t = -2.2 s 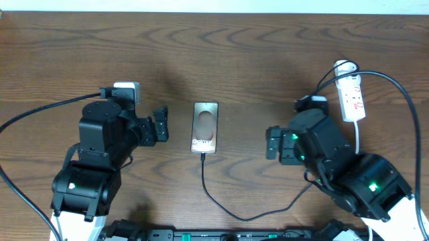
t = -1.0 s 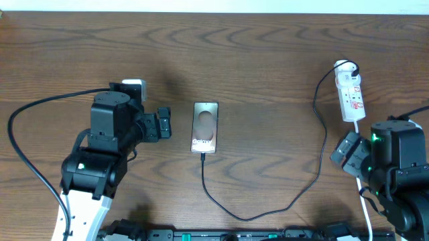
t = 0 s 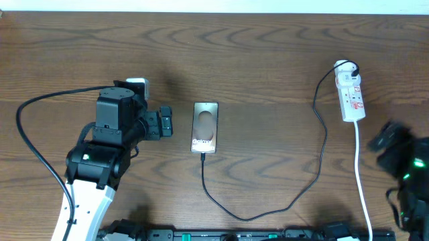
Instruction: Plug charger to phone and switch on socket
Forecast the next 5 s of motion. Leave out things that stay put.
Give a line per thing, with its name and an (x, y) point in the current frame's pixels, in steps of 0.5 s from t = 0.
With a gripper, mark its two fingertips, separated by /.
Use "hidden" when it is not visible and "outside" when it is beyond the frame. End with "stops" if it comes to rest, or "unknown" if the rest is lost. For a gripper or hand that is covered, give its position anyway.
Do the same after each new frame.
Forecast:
robot's right gripper: (395, 116)/outside (408, 86)/outside (397, 92)/(397, 92) (385, 97)/(385, 97) (376, 105)/(376, 105) (377, 99)/(377, 99) (387, 101)/(387, 101) (385, 91)/(385, 91) (367, 91)/(367, 91) (362, 87)/(362, 87) (361, 85)/(361, 85)

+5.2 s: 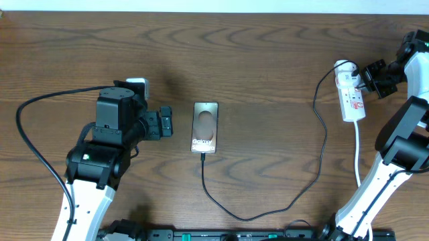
robot's right gripper: (361, 85)/(361, 85) (361, 85)/(361, 85) (358, 88)/(358, 88) (362, 93)/(362, 93) (402, 96)/(402, 96) (386, 137)/(425, 169) (373, 183)/(422, 205) (348, 170)/(392, 177) (323, 125)/(358, 123) (317, 130)/(348, 132) (317, 134)/(347, 139)

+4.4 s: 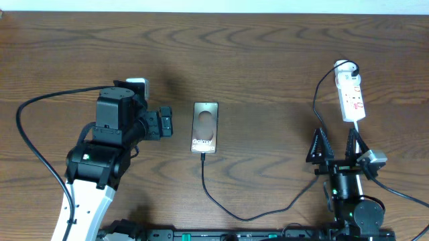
robot's left gripper: (136, 108)/(171, 109) (136, 108)/(171, 109) (136, 108)/(171, 109) (136, 108)/(171, 109) (131, 114)/(168, 116) (118, 137)/(156, 138) (111, 145)/(150, 146) (117, 136)/(152, 136) (109, 138)/(146, 137) stops
robot's right gripper: (319, 129)/(349, 129) (317, 133)/(347, 139) (319, 134)/(352, 139) stops

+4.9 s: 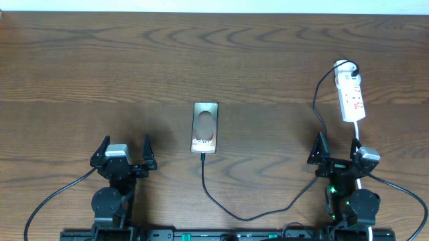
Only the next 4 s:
robot's right gripper: (320, 134)/(353, 139) (320, 134)/(353, 139) (318, 135)/(355, 138) (315, 136)/(353, 137) (315, 136)/(353, 137) (316, 136)/(353, 137) (316, 136)/(353, 137) (312, 136)/(349, 136) (310, 137)/(346, 136)

